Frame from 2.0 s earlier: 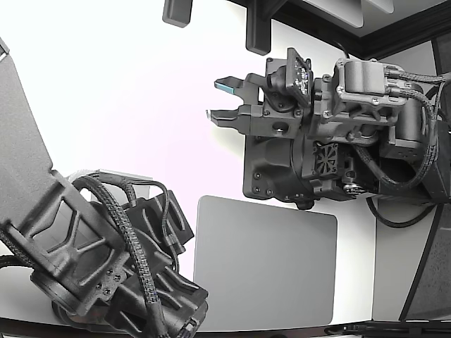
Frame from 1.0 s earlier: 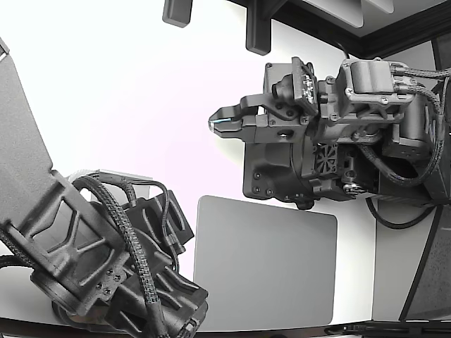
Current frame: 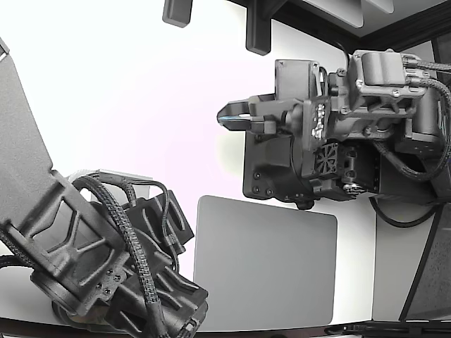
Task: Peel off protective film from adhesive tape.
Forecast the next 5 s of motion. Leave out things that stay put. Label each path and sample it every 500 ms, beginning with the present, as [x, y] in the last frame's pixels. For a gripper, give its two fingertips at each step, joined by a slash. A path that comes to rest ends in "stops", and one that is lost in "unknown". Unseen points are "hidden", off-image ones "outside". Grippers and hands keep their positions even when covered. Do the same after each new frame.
small white film strip: [221, 122] [222, 159] [200, 161] [183, 163] [167, 160] [168, 166] [163, 173] [162, 176] stops
right gripper: [218, 117]/[218, 120] [218, 151]/[218, 147] [196, 152]/[196, 148] [179, 154]/[179, 149] [164, 151]/[165, 146] [165, 158]/[166, 153] [159, 164]/[160, 159] [159, 168]/[159, 163] stops

